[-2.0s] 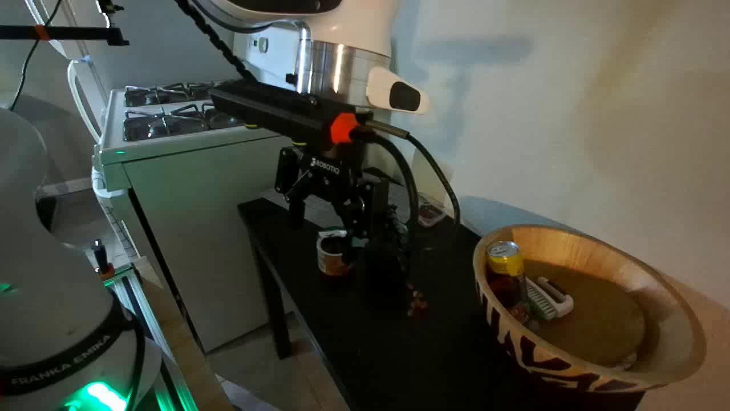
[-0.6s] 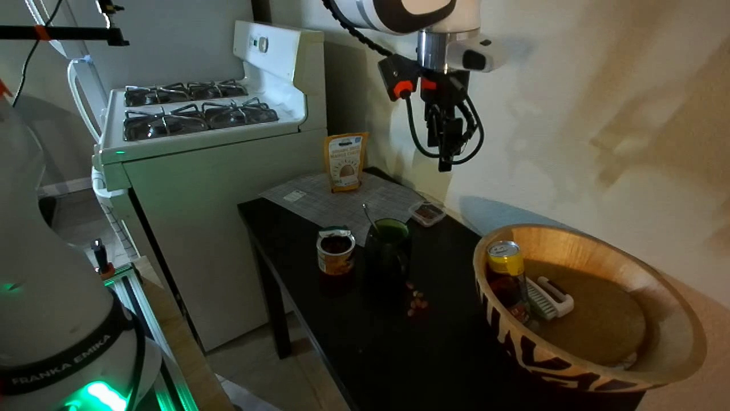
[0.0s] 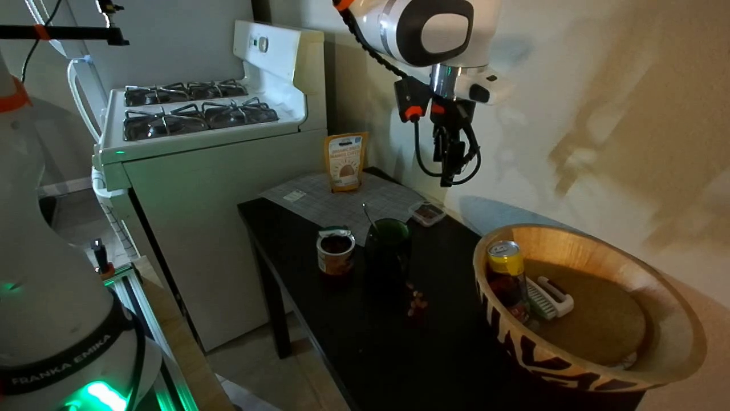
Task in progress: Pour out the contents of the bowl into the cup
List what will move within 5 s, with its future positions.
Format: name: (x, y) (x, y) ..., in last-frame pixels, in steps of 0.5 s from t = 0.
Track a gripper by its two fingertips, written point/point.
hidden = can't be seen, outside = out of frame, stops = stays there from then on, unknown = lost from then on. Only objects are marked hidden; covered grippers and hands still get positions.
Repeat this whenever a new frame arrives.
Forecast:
clear plastic bowl: (427, 213) (427, 213) (427, 213) (427, 213) (427, 213) (432, 211) (435, 208) (420, 186) (405, 179) (410, 195) (403, 211)
small brown food pieces: (427, 213) (427, 213) (427, 213) (427, 213) (427, 213) (431, 213) hidden hidden hidden hidden (403, 215)
gripper: (447, 186)/(439, 163) (431, 199)/(428, 176) (428, 213)/(427, 190) (432, 221)/(432, 203) (433, 226)/(433, 213) (431, 227)/(430, 222) (426, 219)/(425, 217) (418, 201)/(417, 199) (409, 190)/(408, 188) (414, 212)/(413, 210) (406, 231)/(405, 228)

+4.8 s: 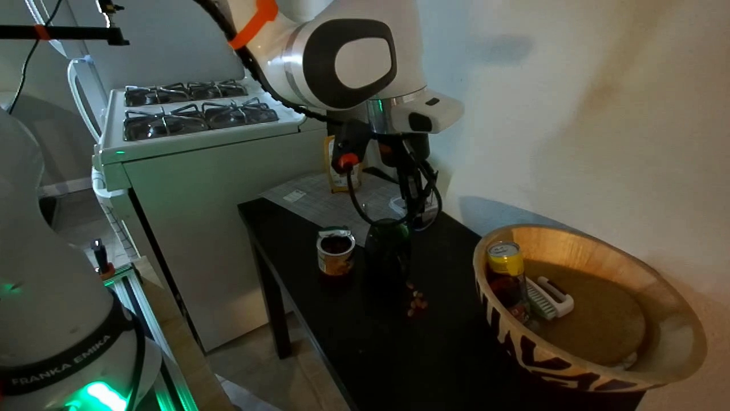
clear plastic bowl: (413, 209) (389, 214) (395, 218) (400, 222) (400, 218) (399, 214) (400, 211) (397, 208) stops
small brown food pieces: (413, 213) (389, 218) (394, 223) (399, 227) (398, 225) (396, 222) (396, 220) stops
gripper: (417, 225)/(416, 222) (389, 228)/(388, 225) (391, 226)/(390, 224) (407, 233)/(405, 231) (415, 218)/(412, 218) (414, 210)/(411, 211) (421, 203)/(417, 205) (418, 195)/(414, 198) stops

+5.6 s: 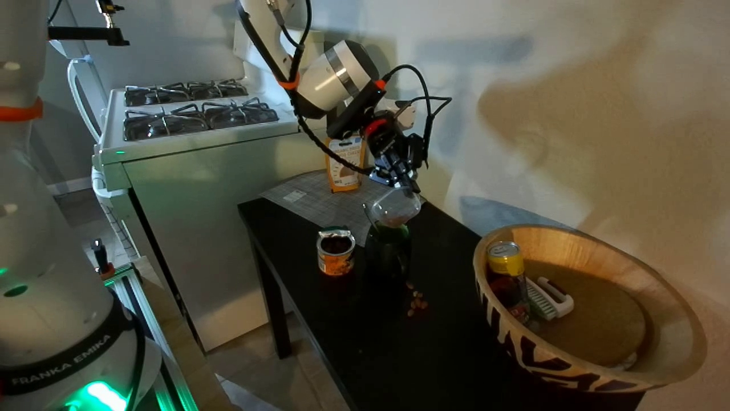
clear plastic bowl: (394, 205) (395, 198) (398, 192) (402, 188) (399, 182) (396, 176) (396, 176) (395, 177) (405, 182) (415, 184) (424, 172)
small brown food pieces: (391, 220) (394, 213) (398, 207) (402, 205) (404, 203) hidden hidden hidden hidden hidden hidden
gripper: (418, 191)/(414, 194) (416, 182)/(413, 186) (418, 170)/(414, 174) (425, 166)/(421, 170) (420, 156)/(416, 160) (416, 150)/(413, 154) (420, 152)/(417, 156) (416, 155)/(412, 159) (411, 171)/(406, 173) (442, 176)/(437, 178) (448, 170)/(444, 171)

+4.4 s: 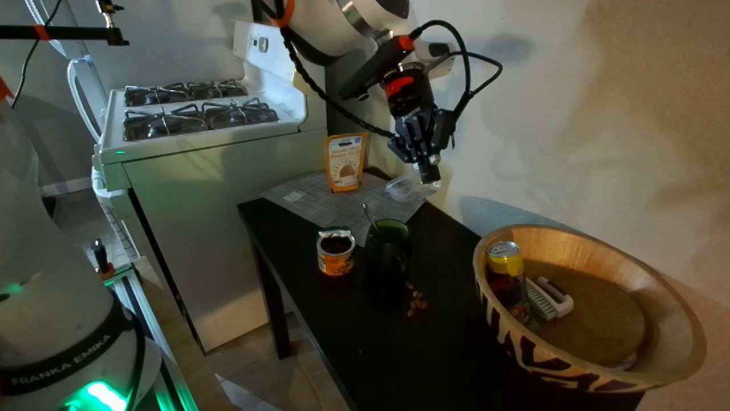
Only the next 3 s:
clear plastic bowl: (413, 186) (422, 174) (425, 164) (412, 172) (403, 187) (404, 200) (405, 211)
gripper: (437, 179)/(432, 181) (447, 171)/(443, 172) (455, 156)/(451, 157) (422, 180)/(419, 179) (421, 196)/(418, 195) (413, 215)/(410, 214) (416, 222)/(405, 218)

